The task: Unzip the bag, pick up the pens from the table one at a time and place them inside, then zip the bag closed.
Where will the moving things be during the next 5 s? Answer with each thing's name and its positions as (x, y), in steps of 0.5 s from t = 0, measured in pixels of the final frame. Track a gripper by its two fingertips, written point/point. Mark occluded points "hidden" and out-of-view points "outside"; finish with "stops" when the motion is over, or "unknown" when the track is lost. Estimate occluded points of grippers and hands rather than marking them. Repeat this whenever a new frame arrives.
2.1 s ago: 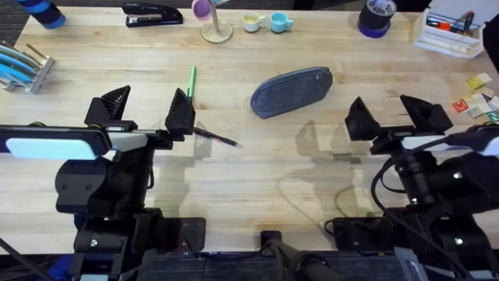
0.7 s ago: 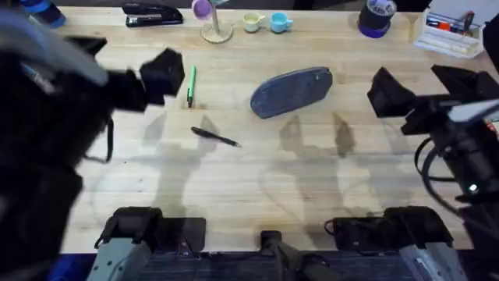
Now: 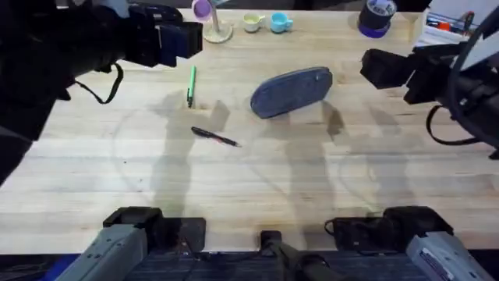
robot's left gripper: (143, 18)/(191, 28) (237, 68)/(259, 102) (250, 79)/(266, 112) (263, 79)/(276, 110) (271, 94)/(271, 95) stops
robot's right gripper: (370, 49)/(416, 45) (362, 62)/(405, 59) (361, 59)/(403, 56) (361, 59)/(403, 56) (361, 59)/(403, 55) (343, 68)/(377, 68) (333, 73)/(359, 89) (330, 67)/(354, 87) (329, 59)/(349, 83) (316, 58)/(334, 82) (320, 71)/(324, 77)

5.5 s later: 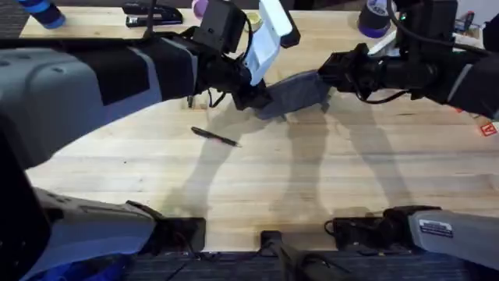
robot's left gripper: (270, 93)/(271, 95) (270, 93)/(271, 95) (270, 93)/(271, 95) (270, 93)/(271, 95) (268, 94)/(269, 96) (268, 83)/(276, 103) (266, 77)/(279, 108) (249, 52)/(269, 87) (231, 54)/(254, 87) stops
robot's right gripper: (322, 73)/(322, 73) (305, 74)/(305, 74) (281, 78)/(281, 78) (268, 86)/(268, 86) (260, 85)/(281, 74) (275, 91)/(308, 70) (283, 102)/(316, 80) (305, 70)/(340, 46) (310, 74)/(328, 35) (315, 70)/(328, 26) (313, 52)/(313, 52)

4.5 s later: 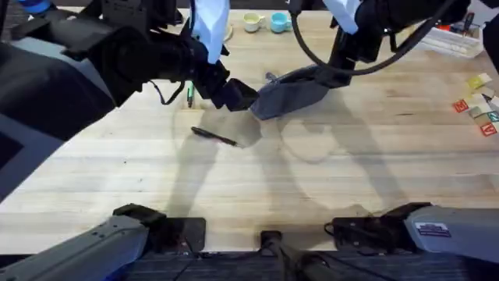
robot's left gripper: (231, 54)/(254, 87) (231, 54)/(254, 87) (231, 54)/(254, 87) (231, 54)/(254, 87) (231, 54)/(254, 87) (226, 54)/(252, 85) (187, 53)/(224, 68) (155, 51)/(196, 58) (163, 64)/(198, 68) (173, 80)/(205, 82) (176, 81)/(207, 82)
robot's right gripper: (315, 70)/(328, 26) (313, 52)/(313, 52) (301, 73)/(301, 73) (293, 81)/(293, 81) (295, 99)/(290, 66) (295, 99)/(290, 67) (297, 77)/(307, 38) (305, 52)/(332, 11) (305, 44)/(339, 10) stops

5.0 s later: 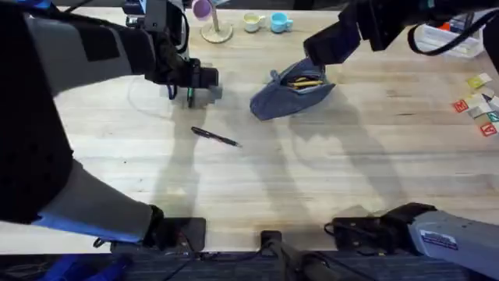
green pen: (192, 86) (193, 76) (193, 66) (206, 49) (269, 30) (316, 35) (318, 61) (296, 84) hidden hidden hidden
robot's left gripper: (176, 81)/(207, 82) (192, 81)/(197, 81) (194, 80)/(194, 80) (208, 35)/(208, 35) (285, 17)/(285, 17) (331, 23)/(332, 23) (318, 72)/(318, 72) (298, 86)/(298, 86) (285, 61)/(310, 88) (265, 77)/(285, 116) (250, 84)/(264, 126)
robot's right gripper: (305, 42)/(339, 10) (305, 42)/(339, 10) (306, 46)/(340, 14) (343, 63)/(386, 21) (393, 95)/(450, 50) (370, 123)/(417, 86) (370, 115)/(418, 78) stops

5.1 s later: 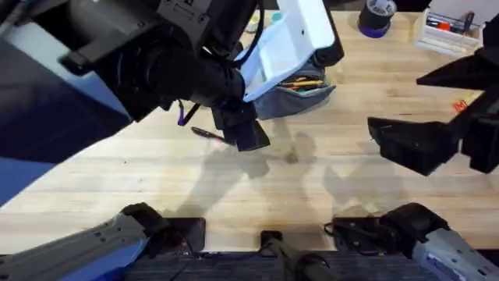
robot's left gripper: (250, 84)/(263, 127) (235, 111)/(235, 154) (232, 107)/(230, 151) (236, 120)/(233, 156) (236, 121)/(232, 153) (235, 123)/(228, 153) (235, 123)/(229, 151) (236, 122)/(229, 151) (236, 120)/(235, 150) stops
robot's right gripper: (369, 114)/(417, 78) (360, 109)/(405, 74) (348, 99)/(390, 66) (347, 100)/(389, 67) (347, 99)/(389, 67) (347, 99)/(389, 66) (347, 99)/(389, 66) (347, 100)/(389, 66) (349, 99)/(392, 64) (352, 99)/(395, 62) (353, 100)/(395, 61)

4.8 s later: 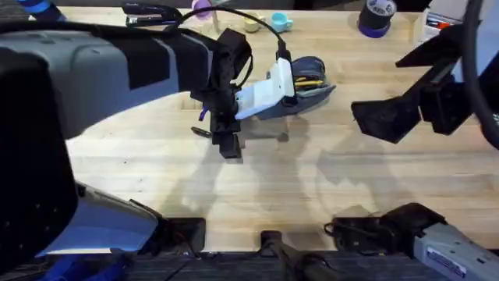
black pen: (215, 137) (215, 135) (216, 130) (213, 126) (211, 123) (212, 114) (222, 83) (257, 67) (298, 56) (296, 66) (292, 75)
robot's left gripper: (237, 120)/(238, 150) (237, 120)/(239, 149) (242, 126)/(242, 129) (243, 127)/(243, 127) (242, 125)/(242, 125) (237, 111)/(237, 112) (249, 75)/(249, 75) (289, 53)/(289, 54) (332, 40)/(332, 40) (332, 48)/(332, 48) (331, 57)/(331, 57)
robot's right gripper: (353, 99)/(395, 61) (353, 100)/(395, 61) (353, 100)/(395, 61) (353, 100)/(395, 61) (353, 100)/(395, 61) (353, 99)/(396, 61) (353, 93)/(397, 54) (355, 92)/(400, 51) (370, 89)/(423, 46) stops

